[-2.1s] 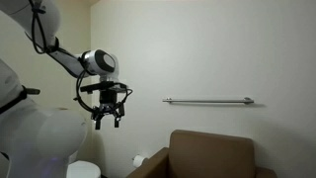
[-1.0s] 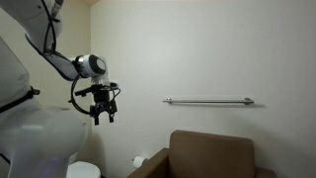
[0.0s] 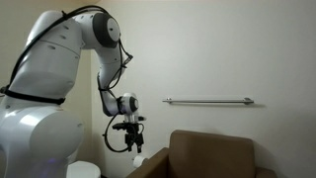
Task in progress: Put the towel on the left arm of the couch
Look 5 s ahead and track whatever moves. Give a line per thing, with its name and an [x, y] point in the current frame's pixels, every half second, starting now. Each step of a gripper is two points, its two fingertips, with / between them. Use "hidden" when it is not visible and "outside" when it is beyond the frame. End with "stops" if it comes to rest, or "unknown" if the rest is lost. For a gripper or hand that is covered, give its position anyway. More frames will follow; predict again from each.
gripper: [139, 152]/[131, 151] [150, 160]/[141, 158] [149, 159]/[140, 157] [149, 159]/[140, 157] [149, 159]/[140, 158] [162, 155]/[153, 152] [189, 157]/[177, 153] [193, 159]/[181, 155] [196, 155]/[184, 152] [199, 159]/[186, 155] [201, 163]/[187, 159]

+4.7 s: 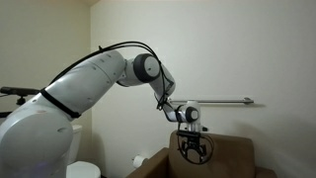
gripper: [201, 163]/[187, 159] [201, 163]/[187, 159] [201, 163]/[187, 159] [201, 163]/[187, 159] [201, 165]/[187, 161] outside/[183, 174] outside outside outside outside outside

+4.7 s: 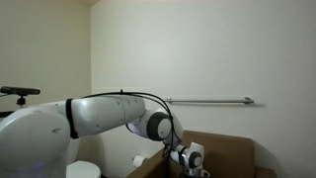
gray towel: hidden hidden hidden hidden hidden hidden hidden [196, 176] [195, 170] [195, 164] [190, 154]
gripper: outside outside outside outside outside outside [193, 176]/[192, 176] [194, 160]/[193, 160] [195, 155]/[194, 155] [194, 149]/[193, 149] [187, 131]/[186, 131]

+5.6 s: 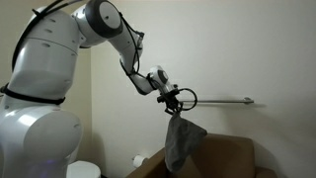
gray towel: [182, 140] [175, 137] [168, 139] [164, 142] [161, 146] [159, 152] [158, 158] [157, 161] stops
gripper: [181, 119]/[180, 119] [175, 116]/[174, 117] [169, 119]/[168, 119] [168, 120]/[167, 121] [160, 126]/[159, 126] [157, 134]/[157, 135] [153, 143]/[152, 143] [149, 149]/[148, 149] [151, 149]/[148, 150] [151, 145]/[144, 149] [149, 142]/[141, 147]

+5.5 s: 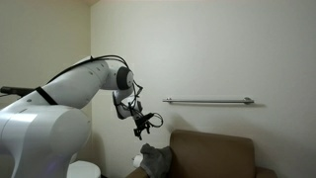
gripper: [149, 134]/[142, 140] [151, 130]/[142, 136] [156, 127]/[146, 132] [154, 125]/[144, 130] [152, 130]/[141, 132] [150, 143]/[140, 144] [151, 146]/[140, 146] [153, 145]/[141, 144] [158, 141]/[146, 139] stops

